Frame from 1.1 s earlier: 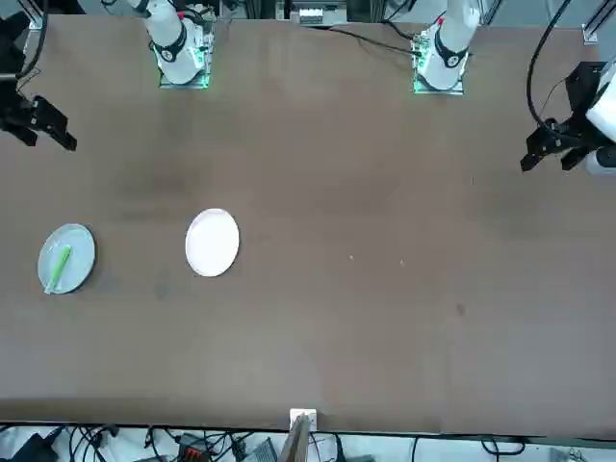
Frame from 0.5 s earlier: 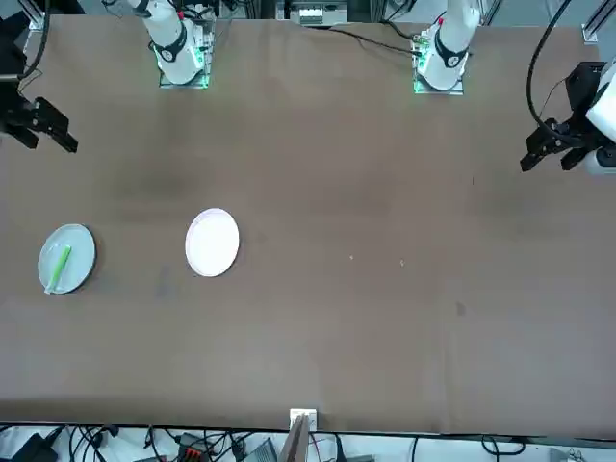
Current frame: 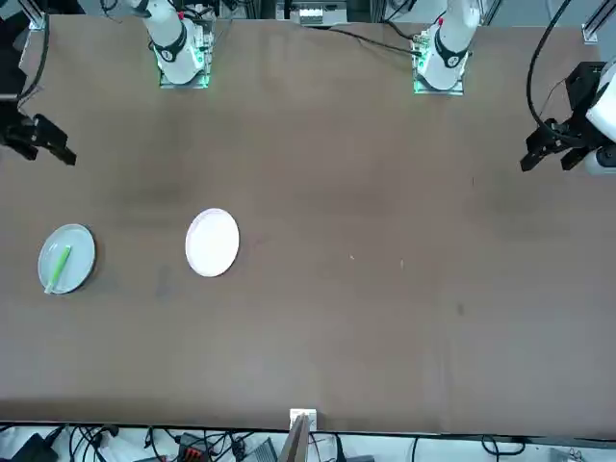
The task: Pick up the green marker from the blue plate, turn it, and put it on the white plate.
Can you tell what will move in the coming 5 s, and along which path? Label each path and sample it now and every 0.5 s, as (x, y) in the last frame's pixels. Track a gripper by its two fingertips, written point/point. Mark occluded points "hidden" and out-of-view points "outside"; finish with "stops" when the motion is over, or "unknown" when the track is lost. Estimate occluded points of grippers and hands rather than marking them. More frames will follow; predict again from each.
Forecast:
green marker: (58, 269) (58, 269) (58, 269) (58, 269) (58, 269) (58, 269) (57, 271) (55, 272) (50, 278) (53, 279) (85, 270)
left gripper: (75, 158)/(70, 164) (54, 190)/(49, 196) (41, 221)/(37, 227) (44, 240)/(40, 246) (56, 253)/(52, 258) (64, 261)/(61, 267) (64, 265)/(60, 271) (64, 270)/(60, 276) (59, 278)/(55, 283) (64, 279)/(60, 284) (95, 271)/(91, 277)

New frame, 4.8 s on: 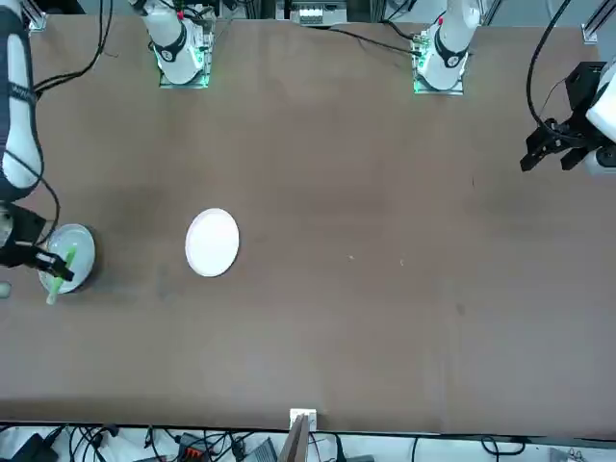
green marker: (62, 275) (109, 265) (160, 257) (194, 251) (205, 247) (207, 245) stops
left gripper: (72, 274)/(68, 280) (118, 268)/(115, 273) (165, 264)/(159, 272) (196, 263)/(190, 272) (206, 260)/(200, 270) (208, 258)/(202, 267) (208, 259)/(202, 270) (205, 267)/(195, 278) (170, 267)/(160, 278) (115, 251)/(109, 260) (77, 226)/(72, 234)

